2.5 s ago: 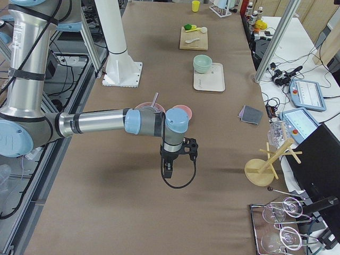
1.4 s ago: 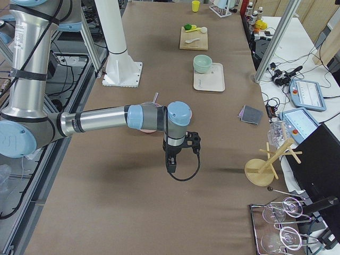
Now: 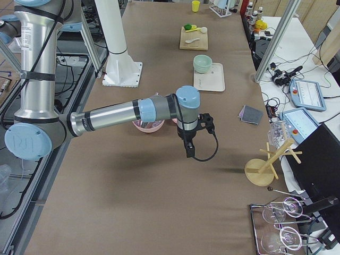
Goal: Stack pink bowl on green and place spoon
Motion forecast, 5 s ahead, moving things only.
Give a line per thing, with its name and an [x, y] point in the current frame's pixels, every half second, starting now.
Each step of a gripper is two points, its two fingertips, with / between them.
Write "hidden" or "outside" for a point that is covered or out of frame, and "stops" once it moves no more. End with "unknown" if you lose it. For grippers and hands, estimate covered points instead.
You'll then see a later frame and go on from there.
small pink bowl: [181, 114] [181, 114] [181, 114] [181, 114] [181, 114] [181, 114] [181, 114] [191, 108] [201, 95] [207, 77] [211, 63]
robot's left gripper: outside outside/[205, 2] stops
robot's right gripper: [184, 140]/[189, 156] [185, 130]/[189, 144] [187, 122]/[188, 135] [188, 114]/[187, 126] [185, 117]/[184, 125] [183, 119]/[182, 125] [182, 121]/[182, 124] [189, 117]/[189, 118] [204, 98]/[204, 98] [206, 81]/[206, 82] [210, 67]/[210, 68]

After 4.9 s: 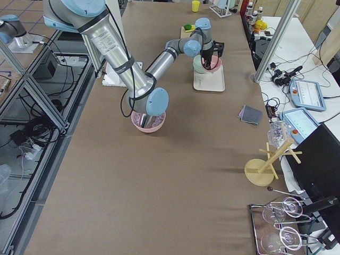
small pink bowl: [211, 64] [209, 62] [206, 60] [204, 59] stops
robot's left gripper: outside/[204, 3] outside/[204, 4] outside/[204, 4] outside/[204, 4] outside/[204, 4] outside/[204, 4] outside/[204, 4] [206, 7]/[202, 10] [199, 17]/[199, 20] [192, 30]/[194, 34] [191, 33]/[194, 38]
robot's right gripper: [209, 71]/[209, 71] [210, 62]/[210, 62] [205, 60]/[204, 60] [201, 64]/[200, 64] [199, 65]/[199, 65] [200, 65]/[200, 65] [203, 63]/[201, 66] [208, 62]/[205, 72] [217, 83]/[215, 94] [223, 106]/[225, 119] [217, 131]/[220, 146]

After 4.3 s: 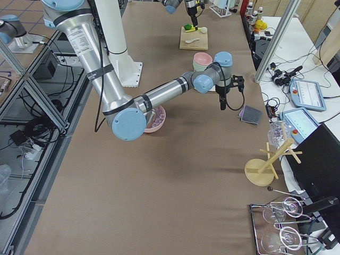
white spoon: [192, 40] [192, 40] [192, 40] [192, 40] [192, 40] [192, 40] [192, 40] [195, 41] [199, 41] [203, 43] [204, 51]
robot's left gripper: [195, 26]/[196, 29] [191, 32]/[193, 37] [193, 36]/[195, 40] [195, 39]/[196, 41] [195, 39]/[196, 41] [195, 39]/[196, 41] [195, 39]/[196, 40] [195, 39]/[196, 40] [199, 41]/[200, 42] [207, 41]/[208, 42] [213, 47]/[213, 48]
robot's right gripper: [222, 97]/[223, 109] [219, 123]/[223, 138] [211, 141]/[215, 157] [210, 146]/[213, 162] [209, 147]/[213, 163] [209, 147]/[213, 164] [208, 148]/[212, 165] [207, 149]/[211, 166] [198, 159]/[200, 176] [190, 172]/[191, 190] [188, 174]/[191, 192]

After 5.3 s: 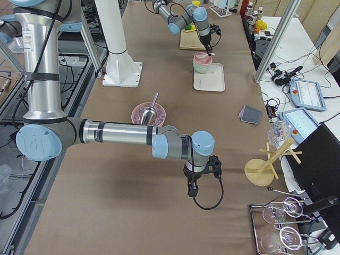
robot's left gripper: [209, 54]/[210, 55] [206, 57]/[207, 59] [207, 57]/[208, 58] [209, 56]/[210, 57] [209, 58]/[210, 59] [208, 55]/[210, 60] [207, 48]/[209, 55] [210, 30]/[207, 38] [209, 12]/[204, 19] [203, 2]/[199, 8] [198, 1]/[195, 7]

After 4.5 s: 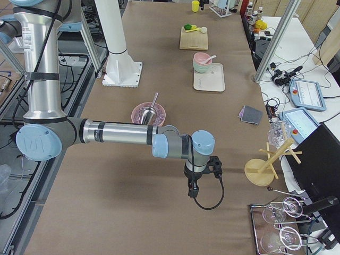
robot's left gripper: [204, 2]/[200, 8] [199, 1]/[195, 7] outside/[193, 0] outside outside outside outside outside outside stops

